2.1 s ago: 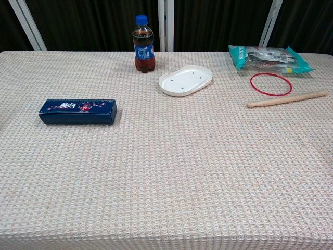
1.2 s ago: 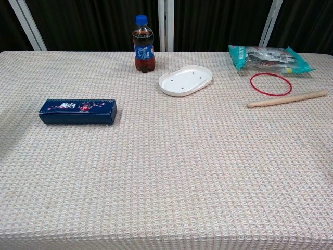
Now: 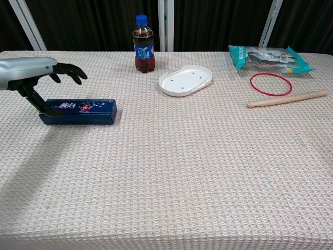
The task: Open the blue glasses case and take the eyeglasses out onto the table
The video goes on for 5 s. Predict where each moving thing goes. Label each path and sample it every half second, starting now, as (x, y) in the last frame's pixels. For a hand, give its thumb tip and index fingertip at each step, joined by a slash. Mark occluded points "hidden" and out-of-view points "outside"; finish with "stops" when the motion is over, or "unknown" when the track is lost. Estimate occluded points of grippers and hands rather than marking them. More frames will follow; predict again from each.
five-fingered robot hand: (64, 115)/(81, 83) (64, 117)/(79, 95) (67, 111)/(77, 97) (69, 111)/(75, 99) (71, 109)/(75, 99) (70, 108)/(74, 99) (69, 106)/(73, 99) (68, 101)/(72, 94) (67, 94)/(73, 85) (67, 86)/(75, 73) (69, 88)/(77, 68)

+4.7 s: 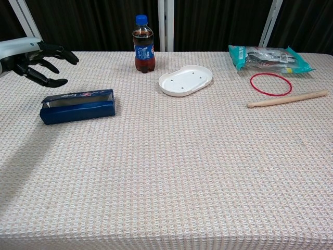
blue glasses case: (78, 106) (78, 106) (78, 102) (79, 101) (80, 101) (80, 102) (78, 106) (78, 114) (80, 118) (80, 118) (74, 119)
five-fingered robot hand: (67, 81)/(75, 64) (71, 94)/(79, 72) (69, 85)/(71, 61) (49, 79)/(55, 65) (30, 111)/(45, 100) (34, 115)/(48, 104) (38, 122)/(47, 113) (55, 132)/(62, 126) (79, 114)/(90, 106) (105, 105)/(115, 101) (106, 108)/(112, 106)

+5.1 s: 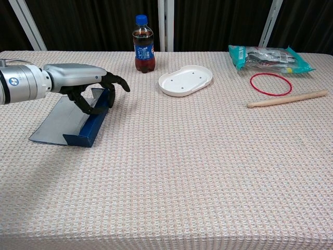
blue glasses case: (73, 119) (55, 126) (48, 129) (42, 132) (41, 134) (41, 134) (41, 134) (41, 134) (41, 133) (43, 130) (54, 115)
thin-framed eyeglasses: hidden (73, 116) (60, 115) (48, 116) (45, 118) (45, 118) (45, 118) (45, 118) (45, 118) (47, 114) (56, 100)
five-fingered robot hand: (105, 109)/(110, 107) (81, 103)/(84, 102) (61, 98)/(63, 99) (42, 98)/(42, 100) (32, 95)/(33, 99) (47, 98)/(61, 83) (48, 109)/(62, 100) (50, 112)/(62, 103) (53, 111)/(62, 105) (55, 107)/(62, 102) (63, 93)/(68, 87)

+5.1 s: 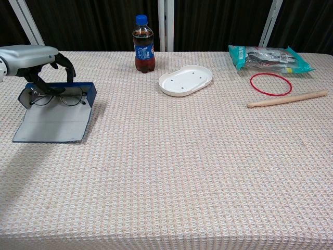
blue glasses case: (56, 111) (65, 98) (64, 99) (63, 98) (62, 96) (63, 100) (61, 100) (61, 102) (60, 106) stops
thin-framed eyeglasses: (58, 96) (64, 84) (64, 86) (63, 85) (61, 85) (62, 93) (59, 98) (57, 113) (55, 116) stops
five-fingered robot hand: (65, 90)/(70, 83) (71, 76)/(75, 69) (71, 77)/(75, 70) (69, 76)/(73, 69) (67, 75)/(72, 68) (68, 79)/(73, 72) (67, 79)/(72, 73) (68, 82)/(73, 76) (66, 87)/(73, 62) (63, 86)/(74, 54) (45, 108)/(60, 83)

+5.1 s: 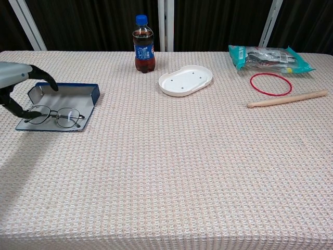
thin-framed eyeglasses: (54, 116) (54, 116) (54, 116) (55, 116) (55, 116) (57, 114) (69, 111) (103, 121) (126, 131) (135, 135) (136, 135)
five-fingered robot hand: (41, 114)/(57, 90) (46, 118)/(60, 99) (53, 117)/(63, 103) (56, 118)/(61, 109) (57, 116)/(56, 112) (57, 113)/(55, 110) (68, 109)/(66, 107) (101, 118)/(100, 116) (122, 125)/(126, 113) (127, 125)/(140, 96) (39, 76)/(50, 36)

